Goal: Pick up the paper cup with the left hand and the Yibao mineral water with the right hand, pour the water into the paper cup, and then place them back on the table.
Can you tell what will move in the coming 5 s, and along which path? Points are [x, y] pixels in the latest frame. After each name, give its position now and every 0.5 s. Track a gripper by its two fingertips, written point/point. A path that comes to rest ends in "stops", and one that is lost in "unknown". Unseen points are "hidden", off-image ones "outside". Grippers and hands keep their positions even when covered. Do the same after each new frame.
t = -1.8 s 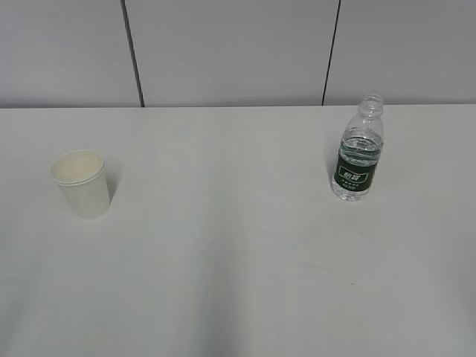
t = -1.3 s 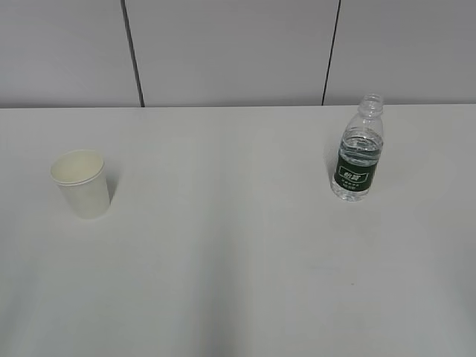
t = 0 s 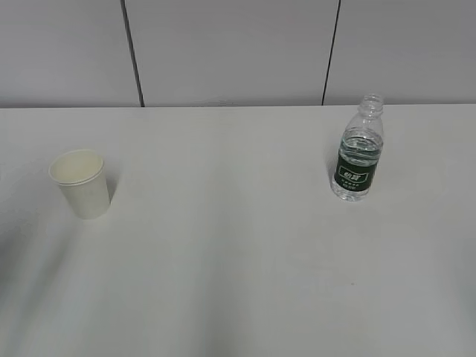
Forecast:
white paper cup: [82, 184] [82, 184] [82, 184] [82, 184] [82, 184] [82, 184] [82, 184] [81, 184] [85, 178] [99, 168] [109, 168]
robot's left gripper: outside outside/[23, 187] [7, 198]/[52, 204] [42, 200]/[85, 208] [53, 195]/[95, 200] [67, 191]/[107, 196] [68, 178]/[108, 182] [71, 180]/[106, 183] [84, 177]/[110, 181] [99, 158]/[124, 165] [117, 165]/[141, 175]

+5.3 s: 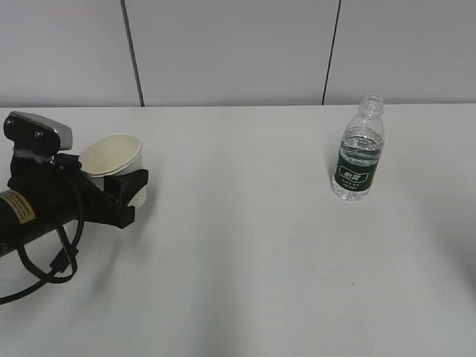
white paper cup: [115, 172] [114, 173] [114, 174] [114, 175] [114, 175] [114, 175] [114, 176] [126, 188] [154, 206] [168, 214] [171, 216]
clear water bottle with green label: [358, 151] [358, 151] [358, 151] [358, 151] [358, 151] [358, 151] [358, 151] [344, 145] [302, 131] [248, 134] [229, 150]
robot's left gripper: [119, 166]/[142, 177] [119, 167]/[142, 178] [118, 169]/[142, 179] [119, 169]/[142, 180] [119, 169]/[142, 180] [119, 170]/[142, 180] [119, 170]/[142, 180] [121, 182]/[144, 193] [162, 202]/[183, 218] [171, 207]/[192, 223] [174, 209]/[196, 226]
robot's right gripper: outside outside [393, 180]/[433, 168] [357, 171]/[396, 163] [342, 170]/[379, 164] [330, 160]/[364, 153] [333, 158]/[358, 152] [326, 160]/[350, 152] [275, 142]/[299, 130] [216, 152]/[238, 132] [210, 170]/[228, 145]

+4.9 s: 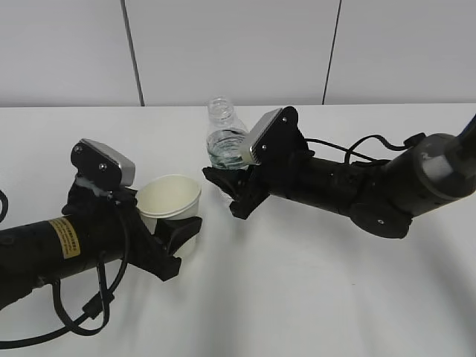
white paper cup: [170, 216] [177, 215] [179, 221] [179, 227] [183, 231] [184, 233] [184, 236] stops
robot's left gripper: [173, 209]/[194, 225] [182, 206]/[203, 225] [183, 213]/[203, 233] [184, 219]/[203, 240] [188, 220]/[207, 242] [187, 223]/[206, 246] [187, 225]/[205, 248] stops
robot's right gripper: [210, 169]/[229, 145] [209, 165]/[223, 134] [211, 161]/[221, 127] [217, 155]/[223, 122] [219, 153]/[221, 121] [219, 148]/[220, 116] [220, 144]/[221, 113] stops

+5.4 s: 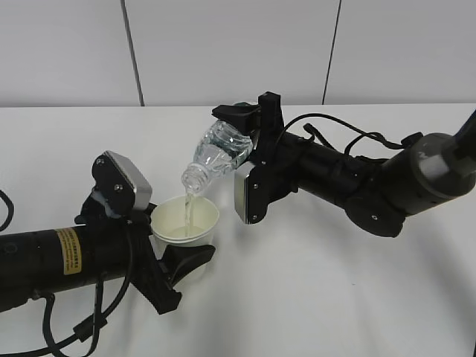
white paper cup: [184, 239] [184, 239] [184, 239] [181, 234] [166, 209] [144, 181] [124, 151] [144, 168] stops
clear water bottle with green label: [224, 145] [223, 145] [223, 145] [225, 142] [235, 129] [248, 120] [295, 131] [322, 147] [323, 146] [323, 134] [317, 143]
robot's left gripper: [188, 227]/[206, 251] [188, 228]/[206, 252] [188, 228]/[206, 252] [188, 228]/[206, 252] [180, 209]/[201, 228] [148, 173]/[173, 186] [126, 141]/[151, 150] [145, 166]/[167, 175] [144, 170]/[171, 180] [115, 182]/[148, 192] [76, 142]/[117, 151]
robot's right gripper: [222, 141]/[222, 111] [222, 140]/[222, 111] [222, 140]/[221, 110] [223, 139]/[222, 110] [216, 137]/[229, 104] [227, 131]/[250, 111] [278, 145]/[305, 134] [296, 157]/[324, 148] [297, 158]/[325, 149] [298, 143]/[327, 135] [295, 148]/[322, 142]

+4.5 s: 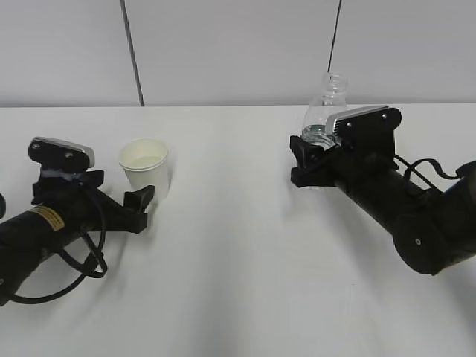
clear water bottle with green label: [323, 134] [317, 144] stops
robot's left gripper: [113, 181]/[147, 192] [75, 140]/[116, 149] [66, 137]/[108, 146] [66, 140]/[108, 149] [63, 153]/[105, 160] [15, 282]/[59, 292] outside outside outside outside outside
robot's right gripper: [298, 142]/[327, 134] [295, 149]/[322, 143] [292, 155]/[326, 147] [300, 183]/[336, 175] [308, 180]/[343, 170] [391, 255]/[433, 239] outside outside outside outside outside

